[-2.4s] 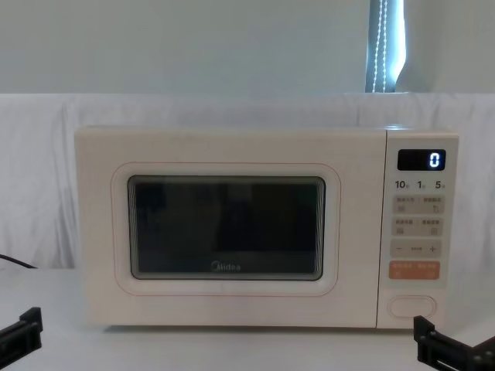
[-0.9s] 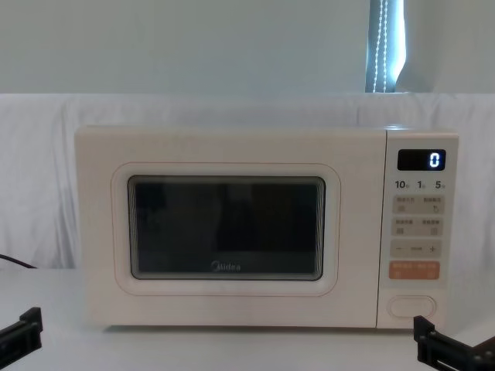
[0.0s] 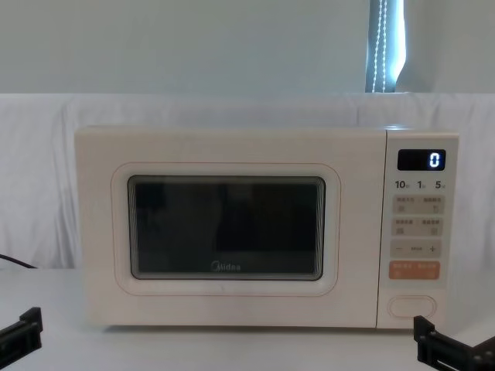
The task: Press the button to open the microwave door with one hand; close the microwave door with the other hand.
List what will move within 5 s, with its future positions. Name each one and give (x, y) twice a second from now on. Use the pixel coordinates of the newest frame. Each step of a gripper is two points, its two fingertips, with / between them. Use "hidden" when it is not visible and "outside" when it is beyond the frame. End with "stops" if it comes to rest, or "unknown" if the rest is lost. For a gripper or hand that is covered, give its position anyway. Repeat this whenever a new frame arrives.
right gripper: (420, 325)/(493, 312) (428, 322)/(491, 311) (449, 320)/(476, 315) (457, 320)/(472, 316) (462, 317)/(470, 315) (464, 311)/(472, 310) (449, 309)/(456, 308) (434, 307)/(441, 306) (425, 300)/(432, 299) (424, 303)/(430, 302) (422, 306)/(428, 305)

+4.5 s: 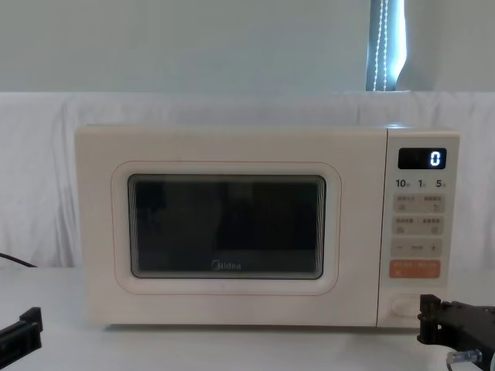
right gripper: (424, 303)/(430, 302) (422, 306)/(428, 305) (422, 306)/(428, 305) (420, 304)/(427, 303) (418, 303)/(424, 302) (414, 304)/(421, 303) (412, 305)/(418, 305) stops

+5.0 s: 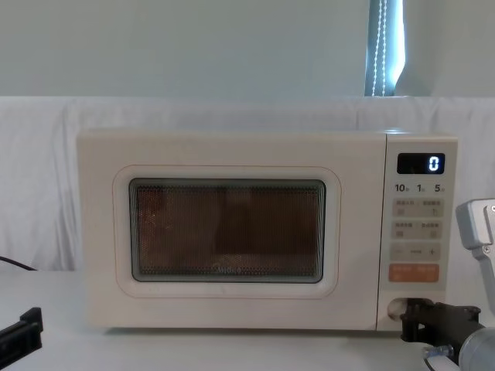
microwave door: (230, 228) (233, 233) (210, 250) (139, 254) (132, 254) (124, 254) stops
right gripper: (410, 306)/(416, 305) (410, 305)/(416, 304) (408, 304)/(415, 303) (410, 309)/(416, 308) (420, 301)/(427, 300) (431, 292)/(437, 292) (451, 294)/(459, 293) (466, 297)/(474, 296) stops

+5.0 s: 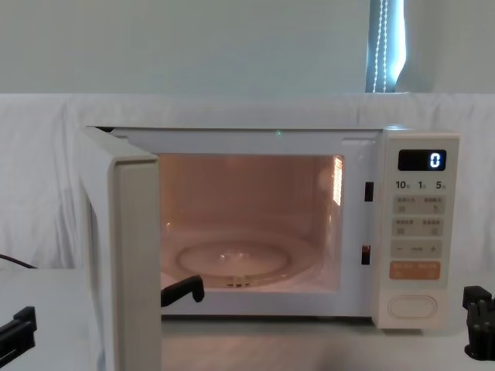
microwave door: (121, 254) (121, 254) (121, 254) (121, 254) (121, 254) (121, 254) (121, 254) (140, 254) (170, 254) (201, 252) (221, 249)
left gripper: (30, 317)/(0, 308) (9, 318)/(0, 313) outside outside (29, 239)/(20, 237) (36, 213)/(27, 211) (70, 207)/(62, 205) (107, 202)/(99, 200) (144, 198)/(137, 195) (186, 192)/(179, 190) (231, 191)/(224, 189)

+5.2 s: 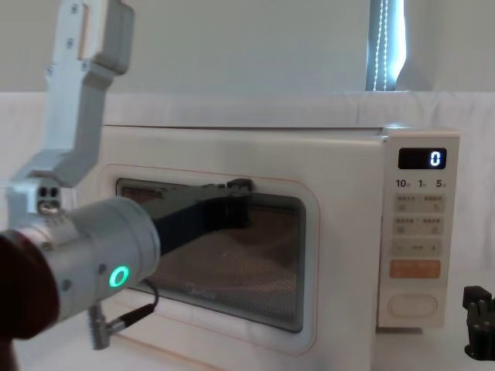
microwave door: (229, 248) (236, 243) (236, 241) (236, 237) (235, 233) (234, 231) (234, 230) (233, 229) stops
left gripper: (249, 190)/(242, 189) (271, 184)/(265, 182) (280, 162)/(273, 161) (283, 163)/(276, 161) (293, 161)/(286, 159) (300, 159)/(294, 158) (303, 159)/(297, 157) (305, 158)/(299, 156) (307, 157)/(301, 156) (310, 157)/(303, 156) (301, 157)/(295, 156)

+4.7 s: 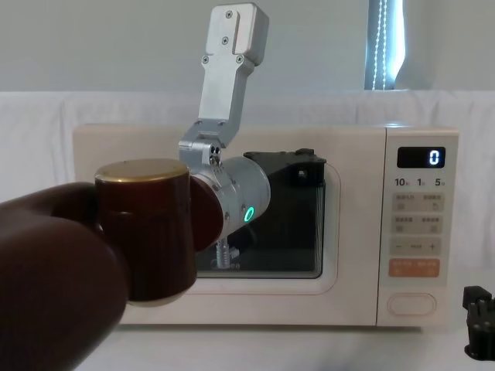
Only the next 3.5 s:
left gripper: (311, 158)/(305, 156) (295, 157)/(288, 156) (270, 159)/(262, 158) (205, 185)/(197, 184) (149, 224)/(141, 222) (114, 268)/(106, 266) (92, 303)/(85, 302) (90, 301)/(82, 300)

